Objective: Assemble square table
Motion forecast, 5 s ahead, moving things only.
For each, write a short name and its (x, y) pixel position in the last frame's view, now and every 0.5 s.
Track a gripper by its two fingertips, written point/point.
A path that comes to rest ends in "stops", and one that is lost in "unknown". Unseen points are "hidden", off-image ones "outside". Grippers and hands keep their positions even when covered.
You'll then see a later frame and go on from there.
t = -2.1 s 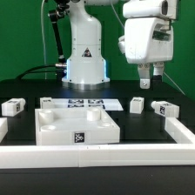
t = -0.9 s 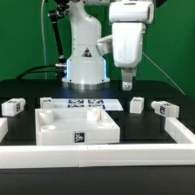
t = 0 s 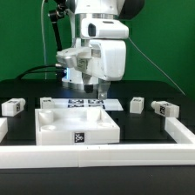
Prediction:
white square tabletop: (77, 126) (77, 126) (77, 126) (78, 126) (81, 127) (84, 127) (97, 128) (121, 131) (133, 134) (136, 135) (136, 135)
gripper: (101, 98)/(89, 93) (95, 101)/(84, 95) (83, 110)/(75, 102) (75, 118)/(71, 110) (73, 114)/(72, 113) (73, 114)/(72, 113) (93, 114)/(93, 113) (118, 119)/(117, 118) (129, 122)/(128, 121) (129, 124)/(126, 119) (131, 126)/(125, 116)

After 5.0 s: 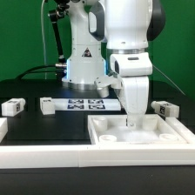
gripper: (131, 126)/(125, 116) (144, 101)/(142, 94) (144, 99)/(146, 93) (150, 98)/(165, 93) (152, 100)/(174, 96) (163, 101)/(183, 96) (161, 100)/(181, 95) (159, 101)/(179, 96) (161, 104)/(180, 98) (162, 110)/(182, 103) (162, 111)/(182, 104)

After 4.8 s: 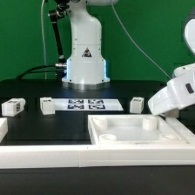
white square tabletop: (136, 135) (134, 134) (133, 133) stops
white table leg: (166, 109) (166, 109) (166, 109) (166, 109) (164, 109) (162, 102) hidden hidden hidden (143, 74) (138, 76)
gripper: (163, 110)/(182, 104) (163, 111)/(182, 104) (168, 111)/(186, 103) (164, 113)/(181, 106) (166, 113)/(178, 108) (168, 110)/(176, 106) (158, 85)/(166, 80) (157, 87)/(166, 83) (144, 71)/(154, 67) (141, 74)/(151, 70) (134, 68)/(145, 66)

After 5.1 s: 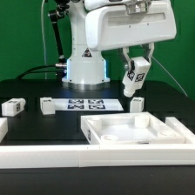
white table leg: (136, 76) (138, 81) (142, 85) (152, 93) (148, 98) (163, 102) (169, 105) (169, 110) (170, 115) (168, 116) (167, 117)
gripper: (132, 70)/(143, 67) (131, 74)/(143, 72) (134, 77)/(145, 75) (150, 86)/(162, 83) (138, 90)/(150, 89) (158, 91)/(171, 88) (163, 94)/(175, 92) (165, 101)/(177, 99) (164, 106)/(177, 103) (163, 108)/(175, 106) (157, 109)/(180, 106)

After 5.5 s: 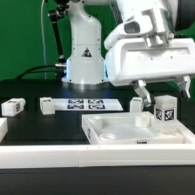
white square tabletop: (132, 132) (132, 132) (132, 132) (132, 132) (132, 132) (132, 132) (132, 132) (137, 131) (139, 131) stops
white table leg: (165, 118) (165, 118) (165, 118) (165, 118) (165, 118) (165, 118) (166, 117) (167, 118) (168, 118) (170, 118) (171, 119)
gripper: (153, 106)/(181, 102) (154, 100)/(182, 95) (153, 106)/(181, 97) (157, 105)/(184, 95) (153, 106)/(180, 96) (157, 108)/(174, 102) (160, 107)/(172, 102) (159, 106)/(175, 103) (159, 106)/(175, 104) (163, 105)/(176, 105) (163, 105)/(178, 105)

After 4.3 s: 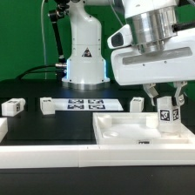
gripper: (160, 105)/(175, 105) (164, 105)/(176, 105) (160, 103)/(192, 102) (157, 106)/(193, 101) (158, 107)/(190, 100) (163, 108)/(182, 102) (165, 107)/(177, 103) (163, 107)/(179, 104) (164, 106)/(180, 105) (166, 106)/(181, 106) (167, 105)/(181, 106)

